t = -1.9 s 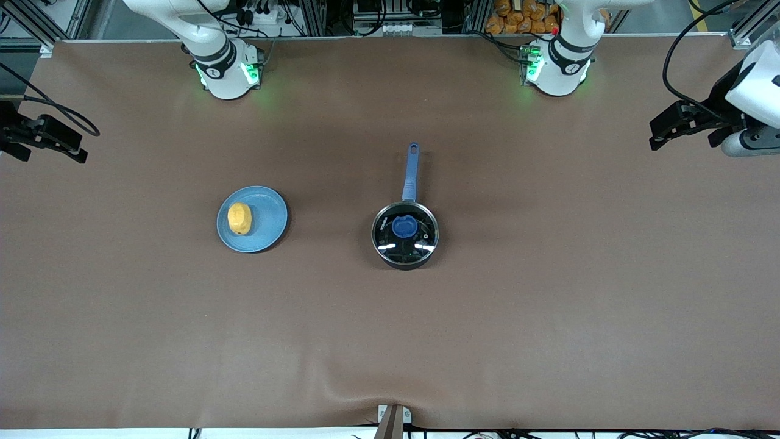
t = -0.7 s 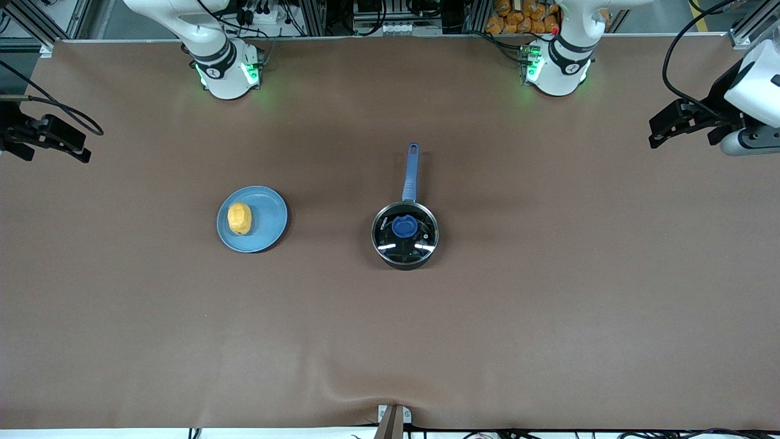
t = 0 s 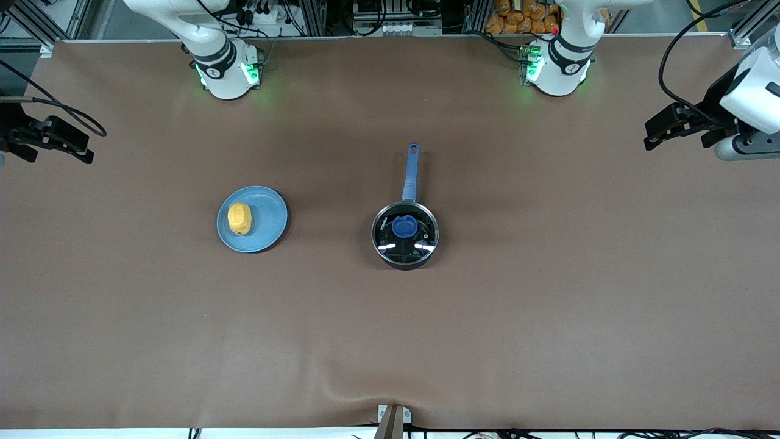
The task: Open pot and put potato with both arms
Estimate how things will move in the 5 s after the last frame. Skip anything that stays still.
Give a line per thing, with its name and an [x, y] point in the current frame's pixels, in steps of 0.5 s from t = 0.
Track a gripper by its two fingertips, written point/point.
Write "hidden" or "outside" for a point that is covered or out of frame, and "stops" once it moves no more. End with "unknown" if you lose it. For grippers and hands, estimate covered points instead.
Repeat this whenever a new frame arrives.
robot's left gripper: [649, 146]/[701, 143] [648, 146]/[701, 143] [654, 147]/[706, 143] [659, 148]/[711, 143] [671, 146]/[723, 140] [672, 147]/[723, 141] [672, 147]/[724, 141] [673, 145]/[726, 139] [616, 167]/[665, 161] [482, 208]/[524, 202] [408, 219]/[447, 217]
robot's right gripper: [38, 158]/[90, 159] [40, 159]/[92, 161] [46, 161]/[98, 161] [50, 162]/[102, 162] [50, 162]/[101, 163] [53, 165]/[104, 165] [57, 168]/[107, 168] [57, 168]/[107, 168] [91, 182]/[136, 181] [150, 198]/[190, 195] [180, 206]/[216, 203]

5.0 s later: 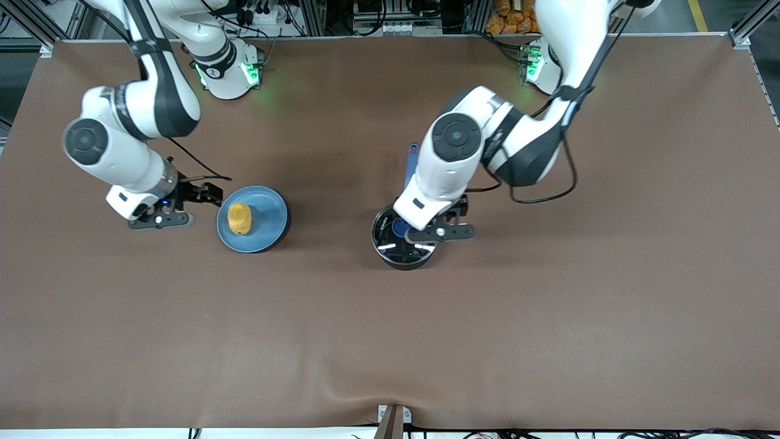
yellow potato: [240, 218] [240, 218] [240, 218] [240, 218] [233, 216] [227, 214] [220, 212] [209, 210] [197, 207] [230, 206] [311, 209]
glass lid with blue knob: [405, 234] [405, 234] [405, 234] [405, 234] [405, 234] [405, 234] [407, 234] [470, 247] [533, 259] [572, 267] [578, 268]
robot's left gripper: [408, 219]/[446, 217] [388, 223]/[424, 220] [388, 226]/[423, 224] [387, 229]/[422, 227] [388, 229]/[423, 227] [389, 230]/[423, 228] [394, 231]/[418, 229] [417, 230]/[444, 227] [541, 255]/[570, 251] [567, 268]/[590, 265] [571, 268]/[594, 266]
robot's right gripper: [181, 206]/[216, 203] [212, 222]/[244, 218] [220, 226]/[251, 222] [223, 225]/[253, 222] [227, 225]/[251, 222] [232, 226]/[251, 223] [212, 218]/[232, 215] [175, 209]/[200, 205] [175, 212]/[199, 208] [215, 212]/[239, 209] [310, 212]/[334, 212]

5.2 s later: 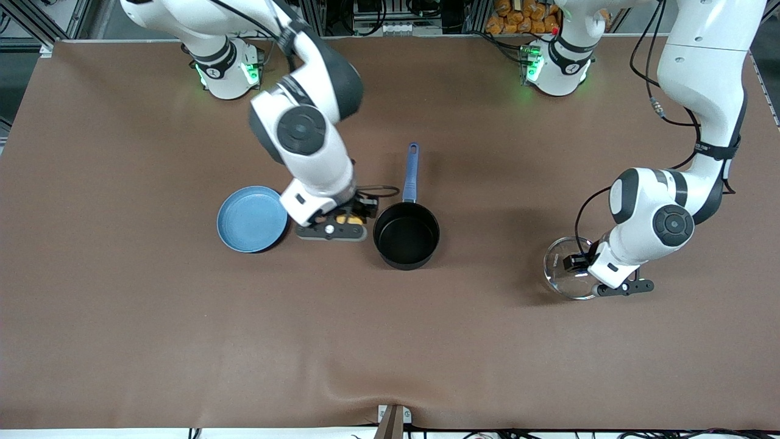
yellow potato: [350, 213] [392, 227] [401, 232] [406, 235] stops
robot's left gripper: [569, 269]/[593, 266] [583, 277]/[620, 274] [621, 224]/[667, 219] [626, 181]/[677, 177] [637, 172]/[689, 167] [654, 166]/[704, 160] [657, 160]/[707, 154] [657, 160]/[707, 153] [655, 159]/[703, 153] [655, 159]/[703, 153] [667, 160]/[720, 153]
robot's right gripper: [340, 220]/[363, 220] [378, 236]/[399, 237] [398, 236]/[418, 238] [397, 240]/[416, 242] [394, 241]/[417, 243] [390, 243]/[422, 247] [353, 234]/[392, 241] [239, 189]/[283, 193] [88, 158]/[134, 154] [46, 159]/[95, 158] [54, 163]/[102, 162]

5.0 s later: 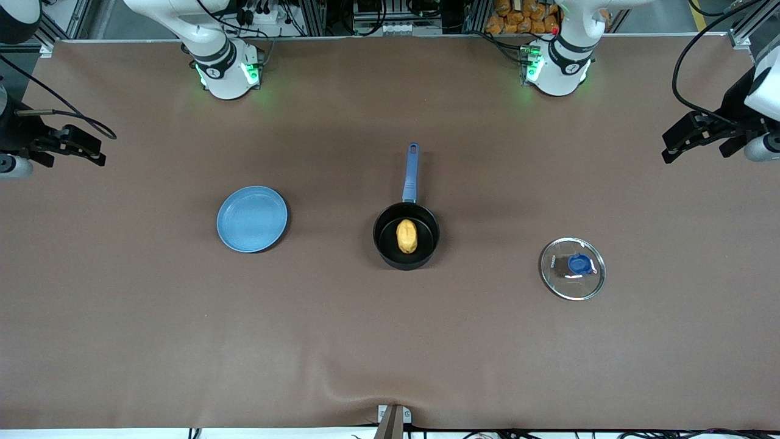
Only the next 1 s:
robot's right gripper: [54, 163]/[102, 162] [45, 161]/[94, 160] [25, 157]/[78, 156]

